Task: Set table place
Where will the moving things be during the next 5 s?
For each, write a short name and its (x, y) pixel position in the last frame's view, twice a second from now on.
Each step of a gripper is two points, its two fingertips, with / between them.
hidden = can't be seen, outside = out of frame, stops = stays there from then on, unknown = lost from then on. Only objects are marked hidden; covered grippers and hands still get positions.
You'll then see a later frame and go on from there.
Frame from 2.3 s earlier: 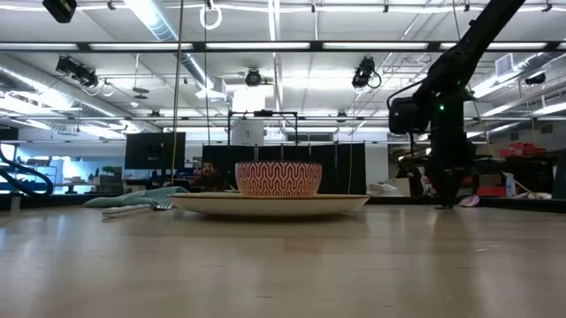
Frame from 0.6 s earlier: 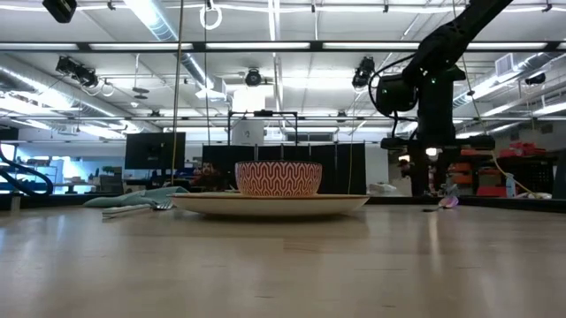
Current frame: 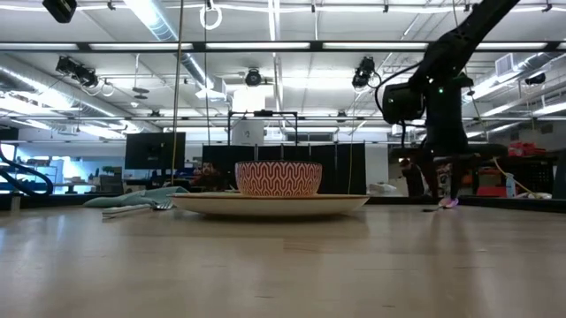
metal spoon: (441, 206) (441, 206) (442, 206) (445, 206) (446, 206) (418, 186) hidden hidden (308, 44) (321, 114) (318, 146)
robot's right gripper: (437, 199)/(454, 200) (436, 200)/(450, 202) (436, 209)/(451, 211) (441, 210)/(450, 210) (444, 210)/(444, 210) (427, 190)/(427, 190) (362, 97)/(362, 97) outside (290, 47)/(290, 47) (311, 119)/(311, 119) (310, 151)/(310, 151)

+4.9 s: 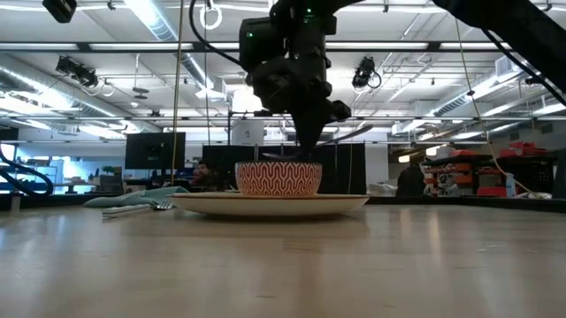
metal spoon: (318, 146) (317, 149) (316, 151) (314, 153) (314, 157) (313, 160) stops
robot's right gripper: (310, 150)/(310, 150) (308, 156)/(308, 156) (304, 158)/(305, 158) (301, 158)/(302, 158) (296, 157)/(301, 159) (287, 123)/(292, 127) outside outside outside outside outside

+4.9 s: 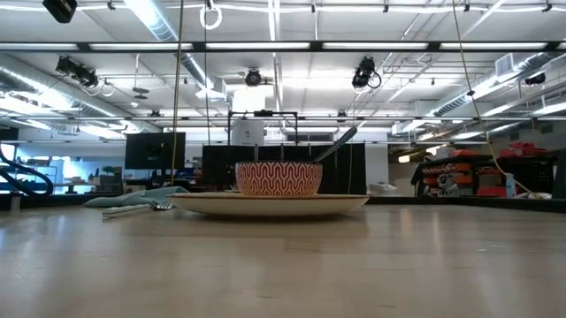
robot's left gripper: outside outside outside outside outside outside outside outside (131, 35)/(127, 32) (133, 67)/(131, 65) (133, 66)/(130, 64)
robot's right gripper: outside outside outside outside outside (451, 2)/(448, 6) (446, 14)/(444, 19) (444, 18)/(442, 22) (428, 70)/(427, 74) (427, 96)/(427, 99) (427, 96)/(427, 99)

